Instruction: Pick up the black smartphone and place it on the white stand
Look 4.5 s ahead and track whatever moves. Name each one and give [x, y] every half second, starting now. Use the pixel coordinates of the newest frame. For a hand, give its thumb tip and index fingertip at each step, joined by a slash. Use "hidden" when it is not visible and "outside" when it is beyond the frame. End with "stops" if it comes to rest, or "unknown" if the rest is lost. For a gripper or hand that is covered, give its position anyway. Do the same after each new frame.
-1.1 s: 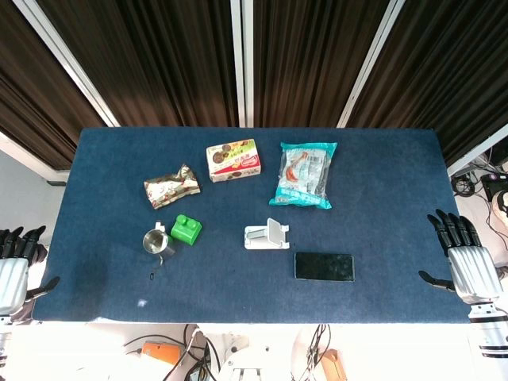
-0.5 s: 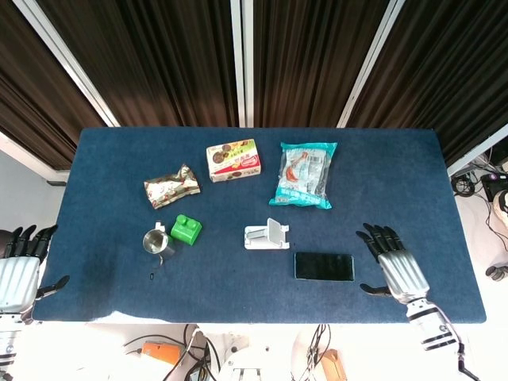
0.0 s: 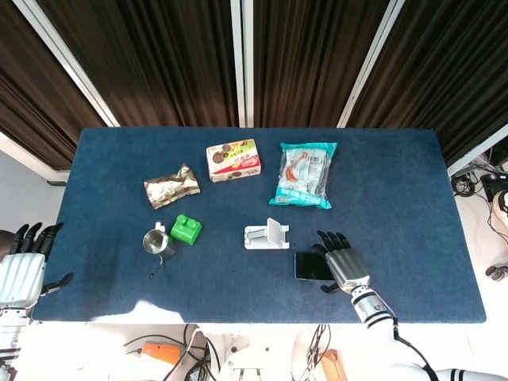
black smartphone: [324, 267] [323, 266] [318, 262] [314, 247] [303, 229] [278, 225] [267, 226] [269, 227] stops
right robot hand: [321, 287]/[312, 246] [314, 281]/[307, 246] [306, 276]/[300, 244] [302, 261]/[299, 228] [291, 243]/[290, 207] [269, 241]/[268, 204] [260, 242]/[256, 206] [262, 242]/[259, 206] [265, 243]/[262, 202] [268, 244]/[267, 196]

